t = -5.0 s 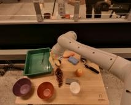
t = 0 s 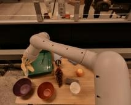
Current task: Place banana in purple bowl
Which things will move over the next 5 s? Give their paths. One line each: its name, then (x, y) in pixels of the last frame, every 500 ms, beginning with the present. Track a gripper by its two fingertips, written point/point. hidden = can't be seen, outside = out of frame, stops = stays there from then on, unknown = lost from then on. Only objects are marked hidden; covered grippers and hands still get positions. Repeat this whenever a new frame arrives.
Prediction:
peeled banana: (27, 67) (26, 69) (26, 71) (25, 73) (25, 74) (25, 76) (24, 78) (24, 80) (23, 82) (23, 84) (23, 85)
robot's right gripper: (26, 63)/(24, 62) (24, 65)/(22, 64) (22, 67)/(21, 66) (21, 70)/(19, 69) (20, 73)/(18, 72) (21, 74)/(20, 73) (22, 76)/(20, 75) (22, 77)/(21, 76) (21, 79)/(20, 78) (22, 81)/(18, 79) (23, 82)/(17, 79)

